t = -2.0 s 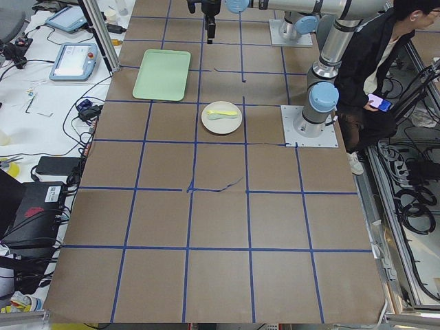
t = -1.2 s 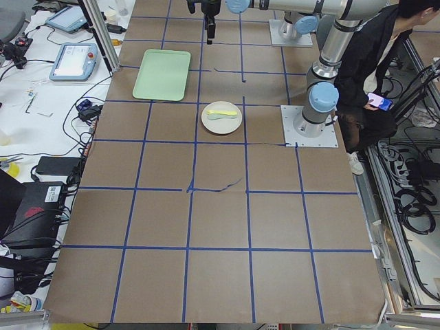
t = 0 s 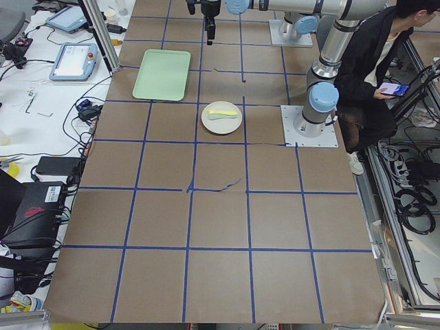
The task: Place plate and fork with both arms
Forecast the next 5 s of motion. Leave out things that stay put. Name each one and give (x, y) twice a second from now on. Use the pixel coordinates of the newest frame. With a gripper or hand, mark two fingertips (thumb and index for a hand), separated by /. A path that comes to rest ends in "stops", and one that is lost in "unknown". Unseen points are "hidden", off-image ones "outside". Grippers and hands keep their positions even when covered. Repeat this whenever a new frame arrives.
white round plate: (221, 118) (221, 118) (221, 118) (221, 118) (221, 118) (219, 116) (212, 111) (205, 105) (185, 92) (162, 77) (158, 73)
yellow plastic fork: (222, 113) (222, 113) (222, 113) (222, 113) (222, 113) (220, 111) (213, 106) (206, 101) (186, 89) hidden hidden
pale green spoon: (221, 117) (221, 117) (221, 117) (221, 117) (221, 117) (219, 115) (212, 110) (206, 105) (186, 93) hidden hidden
smartphone: (393, 89) (398, 85) (409, 81) stops
right gripper: (210, 45)/(212, 39) (209, 46)/(212, 40) (208, 47)/(210, 41) (213, 79)/(214, 73) (220, 125)/(219, 119) (221, 138)/(221, 131) (213, 133)/(213, 127) (206, 128)/(206, 124) (183, 114)/(184, 111) (158, 97)/(159, 94) (152, 91)/(152, 87)
human hand on the left: (386, 89)/(395, 97) (390, 85)/(398, 92) (400, 80)/(407, 87) (403, 78)/(407, 87) (402, 77)/(405, 87) (401, 76)/(404, 86) stops

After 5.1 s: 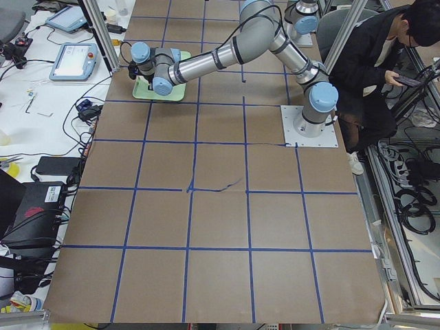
left gripper: outside outside outside outside outside (186, 20)/(186, 16) (168, 48)/(169, 44) (162, 61)/(163, 56) (159, 68)/(160, 64) (161, 70)/(162, 66) (162, 72)/(163, 68)
right gripper: (151, 90)/(151, 86) (172, 76)/(173, 72) (194, 63)/(194, 58) (210, 55)/(210, 49) (216, 56)/(216, 50) (221, 56)/(221, 50) stops

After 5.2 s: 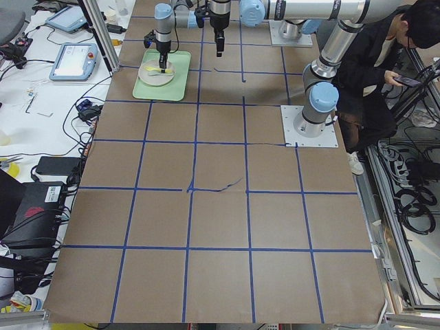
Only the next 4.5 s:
yellow plastic fork: (159, 69) (159, 69) (159, 69) (159, 69) (159, 68) (160, 66) (162, 61) (164, 56) stops
smartphone: (408, 81) (408, 81) (408, 81) (408, 81) (408, 81) (408, 80) (410, 76) stops
left gripper: (163, 73)/(164, 69) (163, 73)/(164, 69) (163, 73)/(164, 69) (164, 72)/(165, 68) (165, 71)/(165, 68) (167, 69)/(167, 66) (169, 64)/(169, 61) (171, 59)/(172, 55) (180, 36)/(180, 33) (186, 20)/(186, 16)
human hand on the left: (399, 75)/(403, 85) (399, 75)/(403, 85) (399, 75)/(403, 85) (399, 75)/(403, 85) (399, 75)/(403, 85) (399, 74)/(404, 84) (401, 71)/(406, 80) stops

